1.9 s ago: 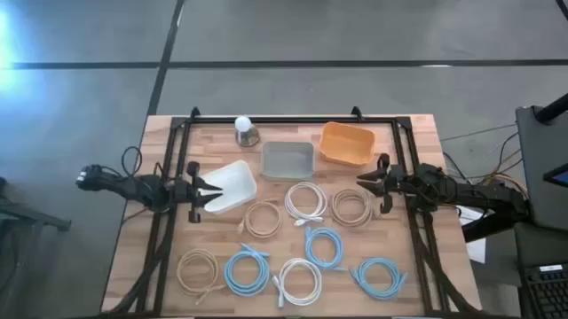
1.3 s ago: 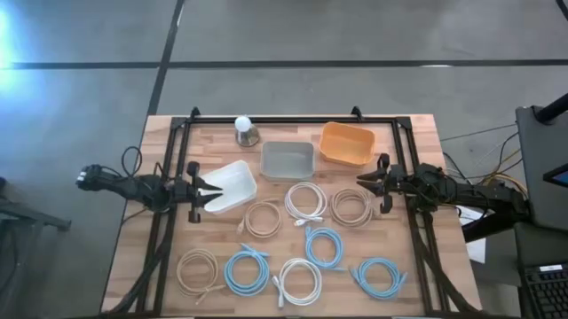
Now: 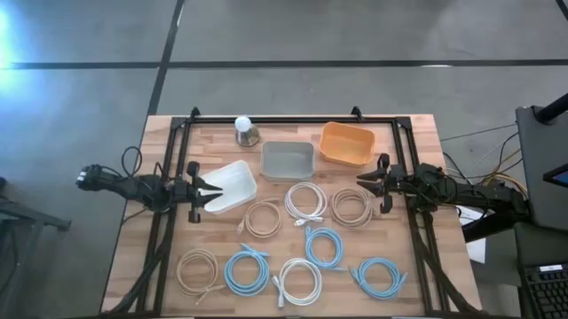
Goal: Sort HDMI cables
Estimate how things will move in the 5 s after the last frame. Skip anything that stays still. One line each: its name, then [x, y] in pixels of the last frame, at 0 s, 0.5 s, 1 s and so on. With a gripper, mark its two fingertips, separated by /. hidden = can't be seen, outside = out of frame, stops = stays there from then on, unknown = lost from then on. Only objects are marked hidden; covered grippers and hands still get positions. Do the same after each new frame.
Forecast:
robot's left gripper: [224, 190]/[224, 196] [224, 190]/[224, 196] [224, 190]/[224, 196] [224, 190]/[224, 196] [224, 190]/[224, 196] [224, 190]/[224, 196] [224, 190]/[224, 196] [224, 190]/[224, 196] [219, 185]/[219, 190] [220, 179]/[220, 187] [245, 177]/[248, 190]
robot's right gripper: [357, 182]/[357, 178] [357, 182]/[357, 178] [357, 182]/[357, 178] [357, 182]/[357, 178] [357, 182]/[357, 178] [357, 182]/[357, 178] [357, 181]/[357, 178] [357, 181]/[357, 177] [354, 182]/[354, 174] [352, 178]/[353, 170] [348, 180]/[348, 169]

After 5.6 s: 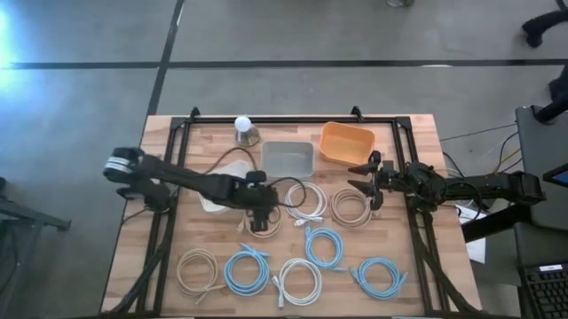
small beige coiled cable: [262, 219] [262, 219] [270, 218] [277, 211] [257, 190] [233, 185] stops
robot's left gripper: [272, 198]/[273, 210] [274, 202]/[274, 213] [272, 206]/[272, 212] [284, 200]/[284, 201] [247, 165]/[247, 166] [222, 160]/[222, 161] [222, 157]/[224, 161] [227, 158]/[230, 167] [237, 204]/[240, 214] [199, 251]/[203, 261] [189, 253]/[194, 262]
robot's right gripper: [347, 180]/[347, 170] [347, 181]/[347, 170] [347, 181]/[347, 170] [347, 179]/[347, 168] [347, 179]/[347, 168] [347, 179]/[347, 168] [347, 179]/[347, 168] [347, 179]/[347, 168] [350, 176]/[350, 164] [355, 170]/[356, 158] [346, 170]/[347, 158]

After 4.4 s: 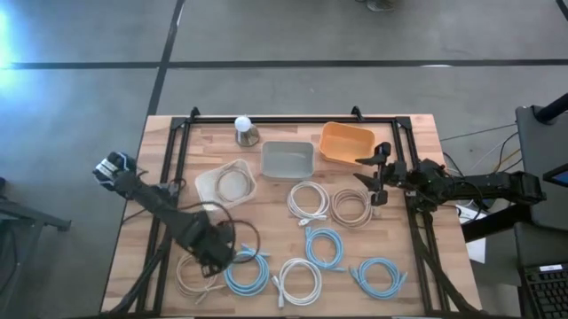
beige coiled cable: [198, 273] [198, 273] [198, 273] [201, 266] [204, 245] [222, 235] [220, 233] [225, 201] [227, 183] stops
blue coiled cable: [247, 271] [247, 271] [247, 271] [249, 268] [251, 260] [259, 256] [267, 253] stops
robot's left gripper: [209, 244]/[212, 254] [192, 256]/[196, 265] [191, 255]/[193, 260] [194, 256]/[195, 256] [189, 245]/[189, 245] [215, 222]/[215, 222] [211, 227]/[211, 227] [236, 167]/[236, 167] [217, 158]/[217, 158] [220, 164]/[221, 166] [224, 163]/[227, 172]
robot's right gripper: [354, 172]/[355, 160] [349, 169]/[351, 156] [330, 176]/[331, 165] [315, 180]/[316, 170] [314, 179]/[315, 170] [316, 180]/[316, 172] [316, 180]/[316, 173] [317, 180]/[317, 174] [318, 182]/[319, 177] stops

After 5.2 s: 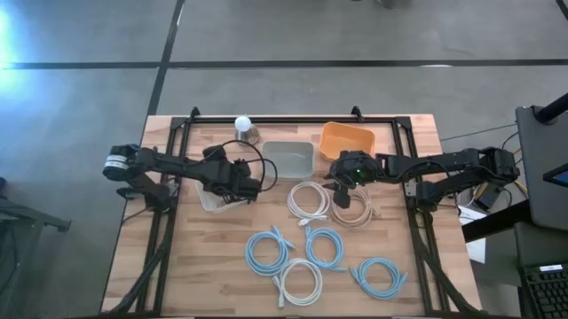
beige coiled cable: [351, 207] [351, 207] [351, 207] [351, 207] [351, 206] [350, 205] [346, 203] [340, 201] [328, 187] [321, 177] [319, 177]
white coiled cable: [308, 202] [308, 202] [308, 202] [308, 202] [307, 202] [307, 202] [304, 202] [300, 201] [289, 202] [283, 203] [282, 202]
robot's left gripper: [224, 164]/[227, 174] [221, 177]/[225, 188] [222, 176]/[225, 189] [229, 176]/[231, 190] [265, 179]/[265, 193] [273, 179]/[274, 193] [271, 182]/[271, 195] [282, 186]/[286, 199] [292, 185]/[297, 197] [294, 186]/[298, 198] [300, 193]/[302, 207]
robot's right gripper: [322, 186]/[323, 179] [322, 197]/[322, 188] [322, 207]/[322, 197] [322, 210]/[322, 200] [325, 210]/[325, 201] [344, 201]/[348, 190] [346, 200]/[350, 192] [344, 194]/[344, 194] [330, 179]/[330, 178] [331, 161]/[331, 161] [328, 165]/[328, 164]

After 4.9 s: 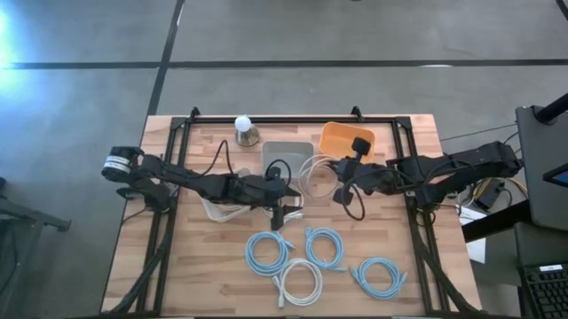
beige coiled cable: [319, 176] [323, 182] [314, 188] [312, 187] [311, 187] [307, 186] [279, 179] [244, 181] [235, 188] stops
robot's left gripper: [300, 193]/[302, 207] [300, 194]/[302, 207] [308, 193]/[307, 208] [307, 195]/[307, 209] [306, 190]/[308, 203] [304, 193]/[304, 196] [283, 188]/[283, 190] [236, 185]/[237, 187] [230, 206]/[231, 207] [228, 201]/[229, 204] [221, 198]/[225, 204]
robot's right gripper: [328, 164]/[328, 163] [332, 167]/[332, 166] [321, 175]/[321, 175] [316, 174]/[316, 174] [317, 172]/[317, 172] [316, 174]/[316, 173] [318, 189]/[320, 180] stops

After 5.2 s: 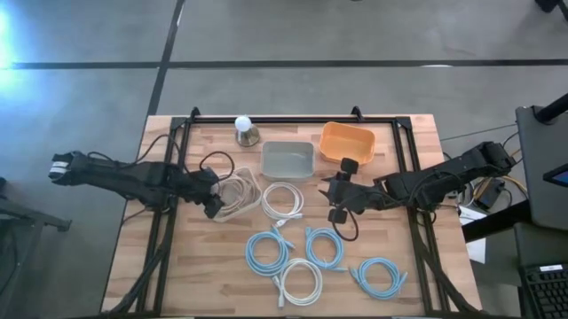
white coiled cable: [282, 202] [282, 202] [282, 202] [282, 202] [282, 202] [283, 200] [289, 178] [290, 155] [290, 148] [293, 147] [296, 144]
robot's left gripper: [220, 198]/[225, 203] [204, 177]/[210, 182] [220, 161]/[226, 168] [240, 162]/[245, 171] [243, 167]/[248, 175] stops
robot's right gripper: [319, 190]/[322, 181] [319, 190]/[321, 181] [318, 191]/[320, 181] [294, 216]/[294, 204] [288, 223]/[286, 212] [288, 216]/[287, 211] [293, 210]/[292, 208] [286, 168]/[287, 165] [285, 167]/[286, 164] [285, 168]/[287, 161] [285, 165]/[288, 156]

